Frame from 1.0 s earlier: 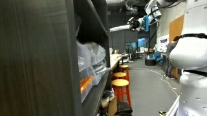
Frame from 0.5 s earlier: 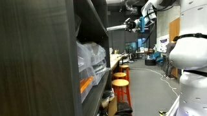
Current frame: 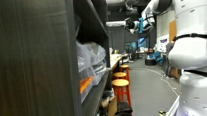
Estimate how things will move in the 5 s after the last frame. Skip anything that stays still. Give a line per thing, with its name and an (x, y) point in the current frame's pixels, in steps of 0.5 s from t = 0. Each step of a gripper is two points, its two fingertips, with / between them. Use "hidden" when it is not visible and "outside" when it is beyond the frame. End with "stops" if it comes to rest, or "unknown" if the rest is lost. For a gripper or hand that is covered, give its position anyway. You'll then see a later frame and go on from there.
white plastic-wrapped package: (116, 24) (113, 23) (110, 22) (106, 22) (102, 24) (101, 24) (102, 27) (103, 29) stops
gripper: (121, 26)/(122, 23) (122, 24)/(122, 21) (118, 24)/(118, 21) (111, 25)/(111, 22) (106, 26)/(106, 23) (105, 26)/(105, 24) (108, 32)/(104, 26) (109, 35)/(103, 29) (110, 33)/(102, 28) (109, 31)/(101, 27) (114, 30)/(105, 28)

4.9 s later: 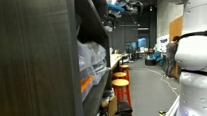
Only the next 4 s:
gripper: (112, 31)/(103, 28) (117, 31)/(108, 28) (114, 28)/(106, 24) (113, 26)/(106, 19) (112, 23)/(107, 14) (113, 25)/(108, 17) (114, 28)/(109, 20) (114, 28)/(109, 19) (116, 26)/(110, 18)

